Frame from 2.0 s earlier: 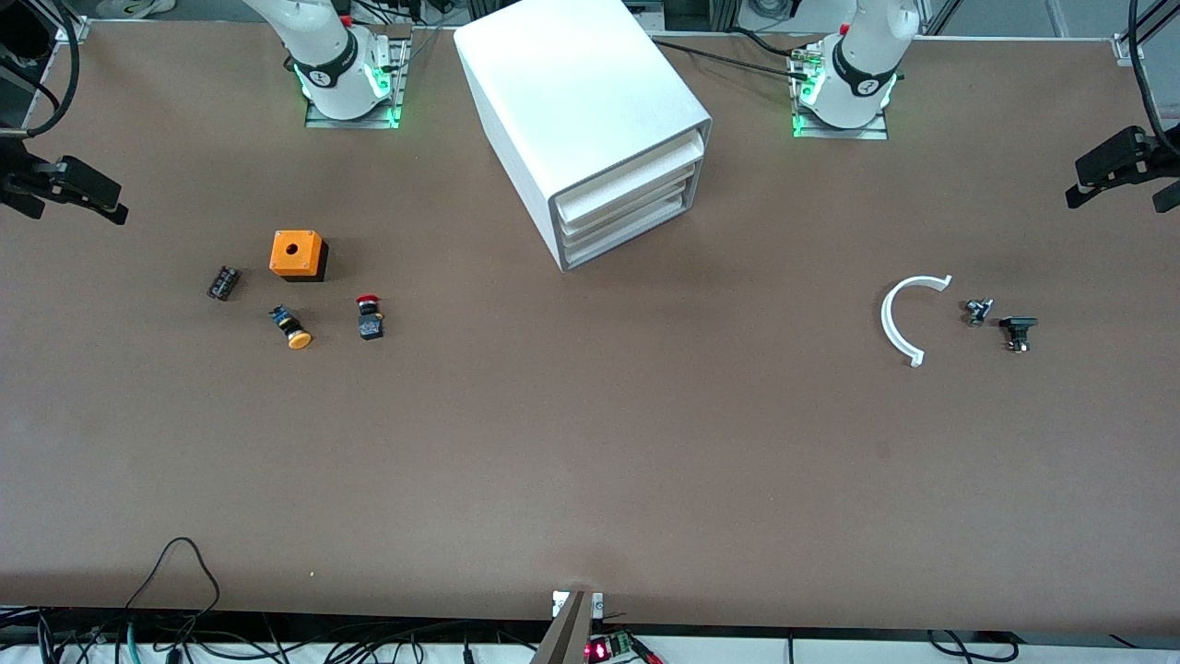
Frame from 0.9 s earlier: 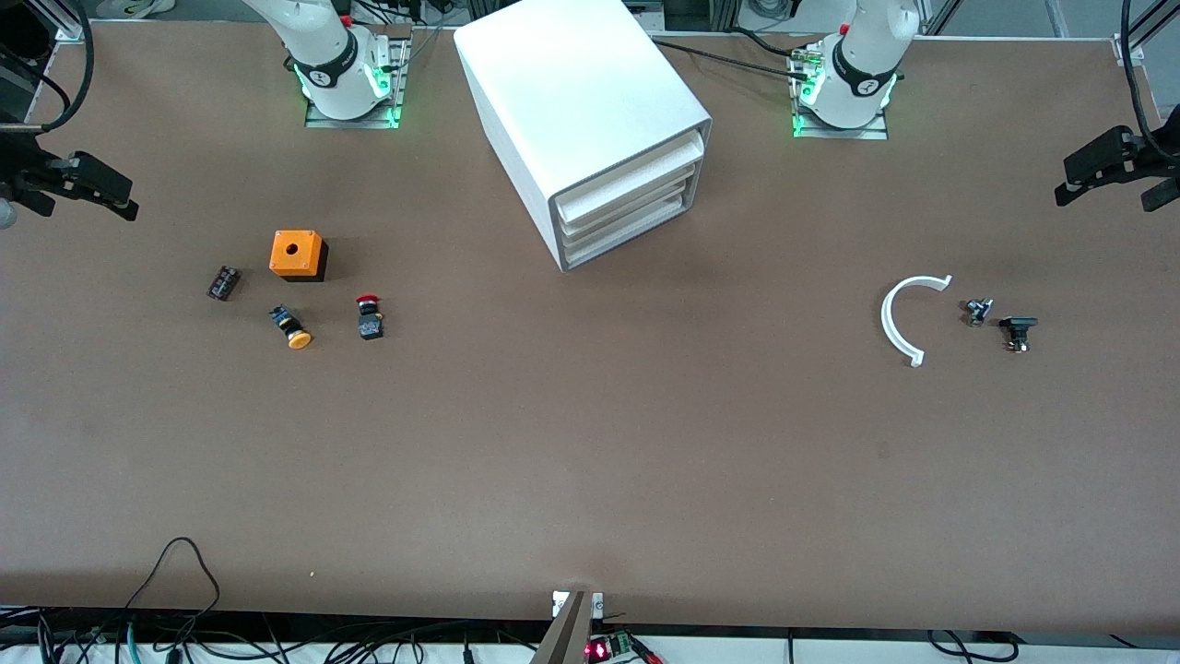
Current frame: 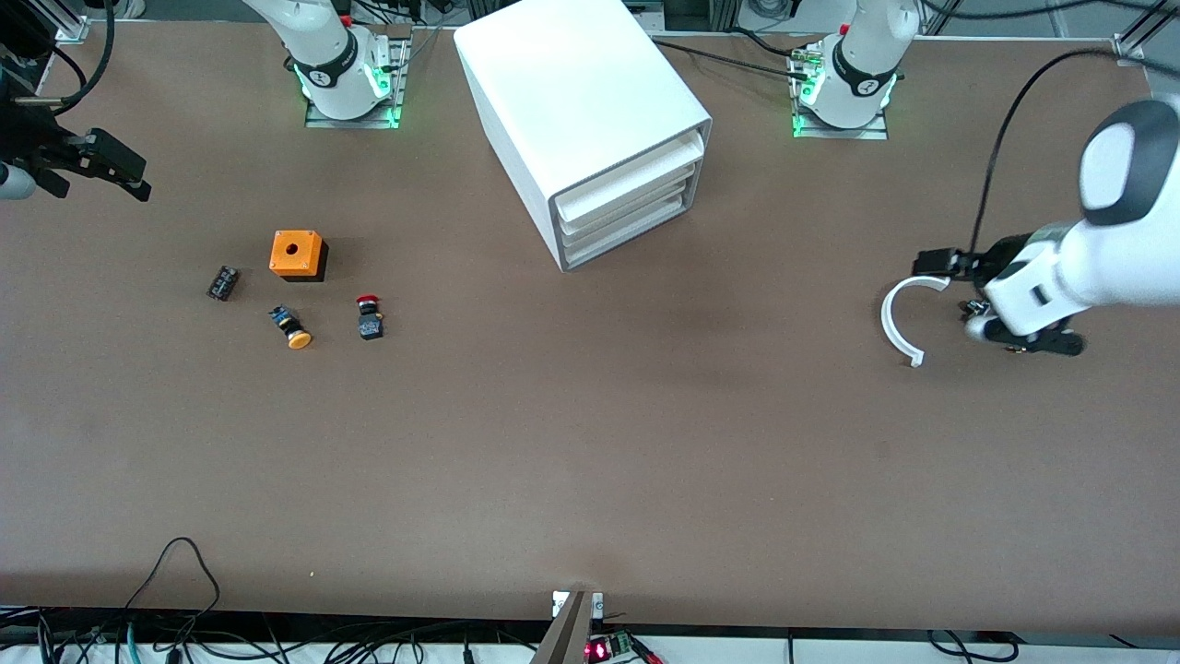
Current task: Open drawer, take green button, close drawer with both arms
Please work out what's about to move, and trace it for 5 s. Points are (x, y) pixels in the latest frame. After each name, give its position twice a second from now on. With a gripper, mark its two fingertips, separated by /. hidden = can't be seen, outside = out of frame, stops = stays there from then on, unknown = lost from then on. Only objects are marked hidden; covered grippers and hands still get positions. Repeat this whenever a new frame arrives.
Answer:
white drawer: (599, 183) (599, 183) (599, 183) (599, 183) (599, 183) (604, 188) (624, 213) (652, 252) stops
green push button: hidden hidden hidden hidden hidden hidden (639, 228) (666, 268) (667, 271) (667, 271) hidden
robot's left gripper: (917, 267)/(975, 278) (816, 290)/(850, 299) (732, 268)/(744, 281) (662, 224)/(677, 242) (644, 198)/(659, 212) (644, 203)/(649, 209) (681, 253)/(683, 257) (708, 293)/(712, 298) (740, 316)/(760, 340) (854, 324)/(889, 358) (992, 268)/(1057, 298)
robot's right gripper: (68, 192)/(144, 195) (73, 196)/(147, 199) (91, 201)/(161, 206) (122, 217)/(187, 221) (127, 224)/(191, 227) (134, 230)/(198, 232) (187, 287)/(248, 285) (298, 306)/(357, 290) (482, 320)/(530, 282) (592, 322)/(619, 267) (643, 302)/(657, 248)

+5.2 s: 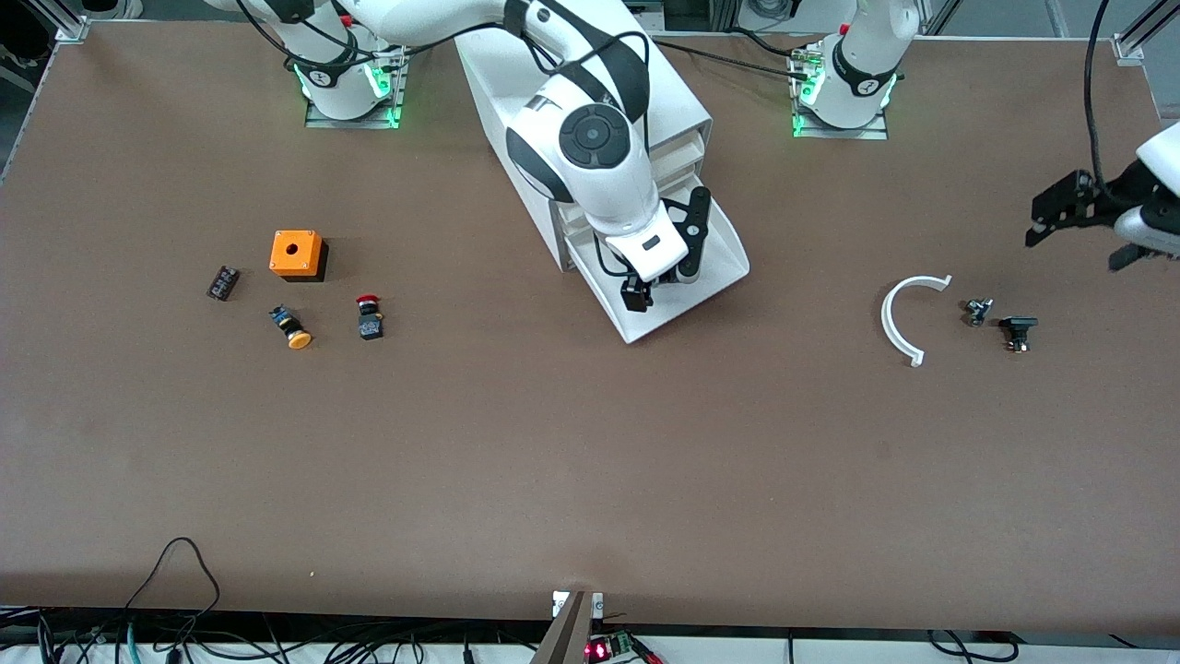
robot's left gripper: (1028, 243)/(1104, 266) (1042, 196)/(1126, 199) (1053, 194)/(1137, 197) (1053, 197)/(1134, 193) (1052, 199)/(1133, 192) (1053, 199)/(1133, 192) (1053, 202)/(1133, 194) (1046, 221)/(1125, 214) (1027, 253)/(1101, 247) (949, 322)/(1005, 316) (820, 355)/(863, 348)
robot's right gripper: (645, 303)/(656, 250) (652, 322)/(661, 273) (658, 311)/(664, 264) (663, 296)/(667, 249) (665, 290)/(666, 243) (664, 289)/(664, 249) (665, 287)/(664, 254) (667, 280)/(666, 260) (669, 282)/(668, 262) (677, 289)/(678, 268) (608, 352)/(622, 330)

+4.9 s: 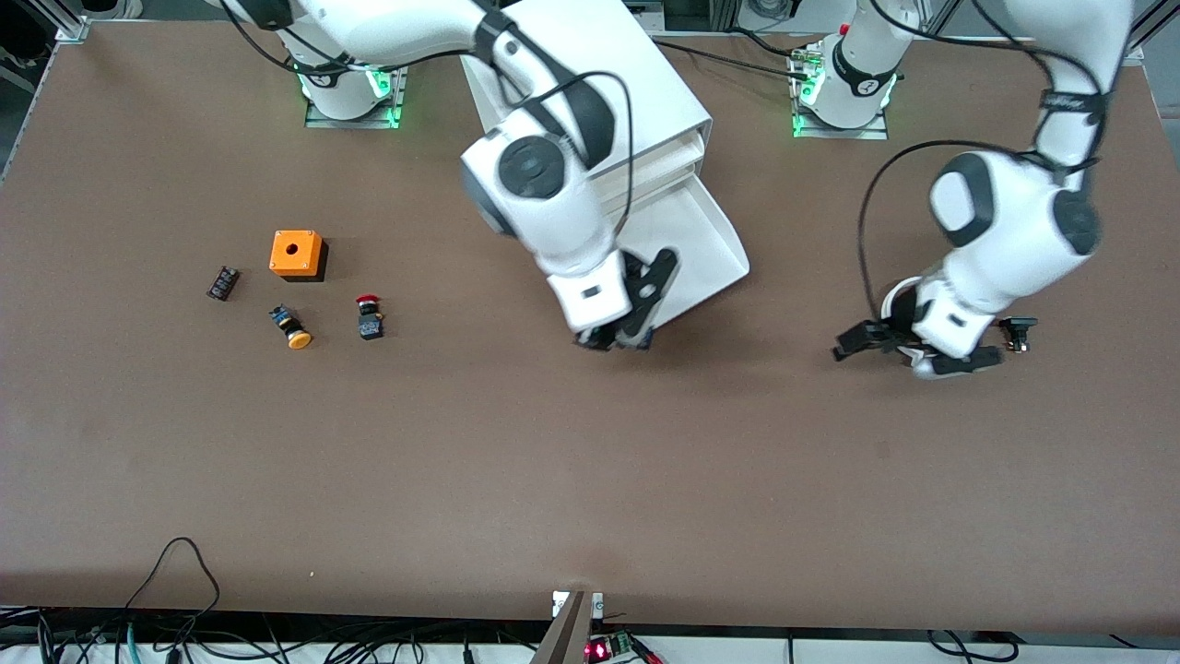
white drawer: (655, 255) (654, 254) (642, 244) (624, 216) (615, 206) (607, 193) (600, 183) stops
green push button: hidden (526, 377) (449, 350) (437, 336) (435, 328) stops
robot's left gripper: (836, 356)/(880, 349) (720, 344)/(756, 329) (685, 306)/(724, 295) (652, 261)/(693, 256) (640, 246)/(682, 243) (630, 227)/(672, 226) (619, 210)/(662, 212) (638, 233)/(680, 232) (698, 304)/(737, 294) (828, 306)/(872, 296) (909, 251)/(975, 246)
robot's right gripper: (621, 342)/(633, 321) (503, 381)/(523, 366) (432, 350)/(454, 346) (422, 336)/(442, 333) (419, 328)/(446, 325) (401, 315)/(451, 319) (326, 302)/(387, 310) (175, 296)/(245, 312) (95, 267)/(168, 283) (80, 261)/(149, 268) (89, 226)/(156, 233)

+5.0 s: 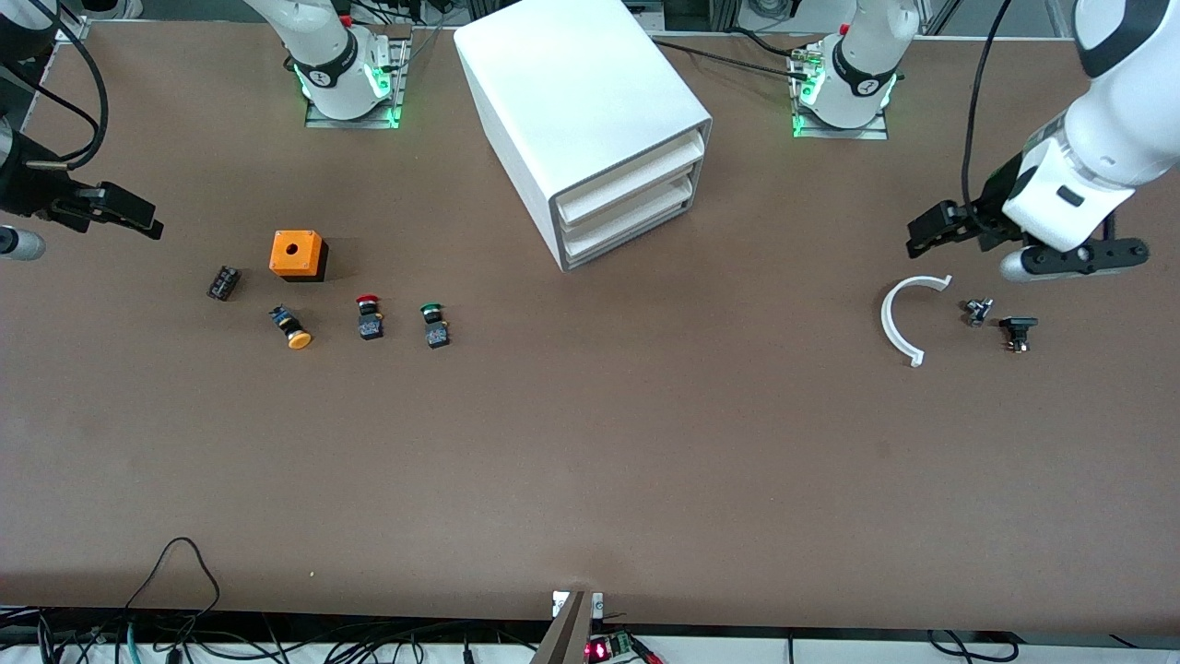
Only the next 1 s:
robot's left gripper: (911, 250)/(977, 244) (987, 243)/(1064, 234) (1001, 237)/(1080, 232)

